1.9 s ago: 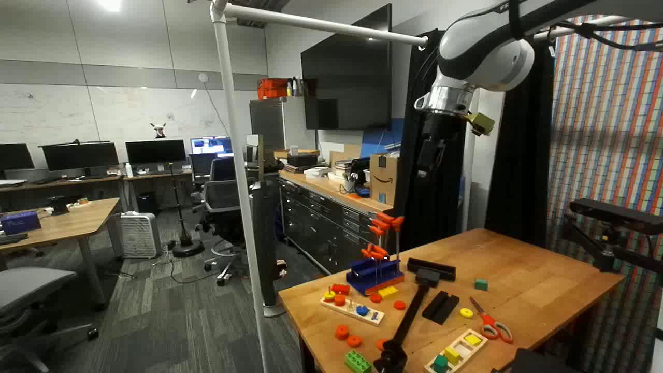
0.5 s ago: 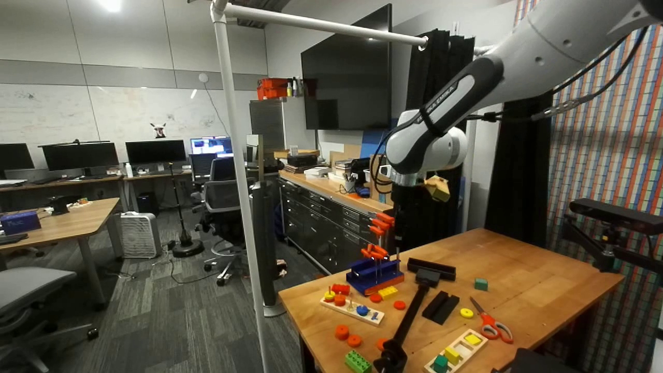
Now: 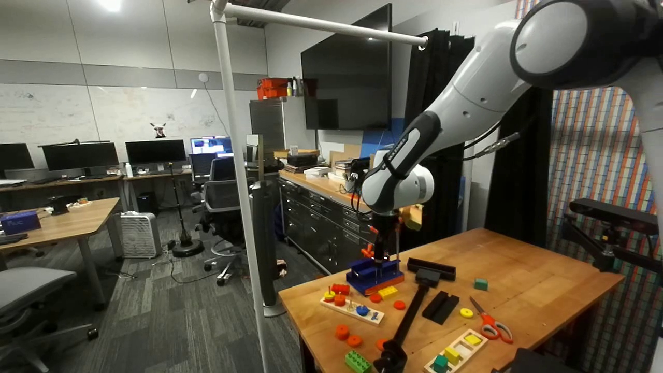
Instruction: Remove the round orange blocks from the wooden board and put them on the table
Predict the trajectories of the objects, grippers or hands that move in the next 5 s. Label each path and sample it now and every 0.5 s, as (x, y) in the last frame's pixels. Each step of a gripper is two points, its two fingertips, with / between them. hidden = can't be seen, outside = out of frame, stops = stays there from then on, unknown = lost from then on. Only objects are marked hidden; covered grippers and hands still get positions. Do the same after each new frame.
gripper: (383, 252)/(379, 267) (371, 262)/(365, 277) (359, 274)/(352, 288) (355, 286)/(348, 300) (351, 287)/(343, 301) (348, 287)/(339, 302) (345, 289)/(337, 303) (344, 291)/(336, 305) (343, 290)/(334, 304) (341, 295)/(336, 304) (340, 297)/(336, 303)

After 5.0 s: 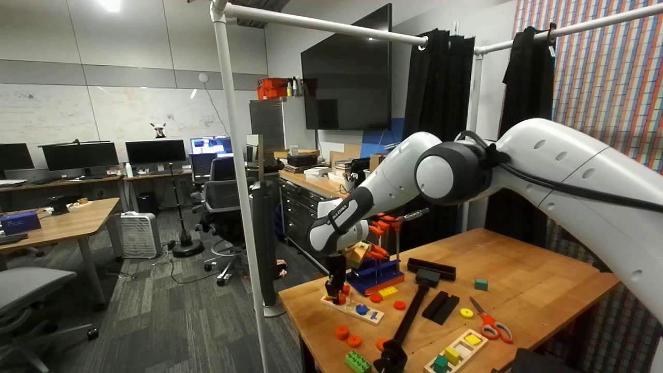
round orange block: (341, 299) (335, 294) (333, 288) (328, 282) (326, 287) (322, 299) (323, 311) (328, 317) stops
wooden peg board: (352, 309) (347, 305) (344, 303) (339, 303) stops
gripper: (340, 297)/(336, 303) (335, 291)/(332, 298) (333, 286)/(329, 293) (327, 280)/(324, 287) (325, 282)/(321, 289) (321, 297)/(318, 304) (322, 310)/(319, 317) (327, 315)/(324, 322) (331, 313)/(326, 326) (335, 278)/(328, 294) (355, 221)/(344, 236)

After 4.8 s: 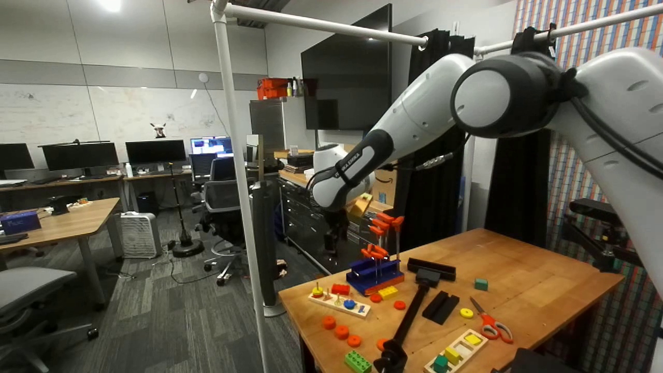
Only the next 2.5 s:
gripper: (344, 241)/(335, 256) (377, 198)/(362, 214) (423, 184)/(404, 200) (445, 202)/(427, 215) (448, 215)/(433, 227) (449, 216)/(434, 228)

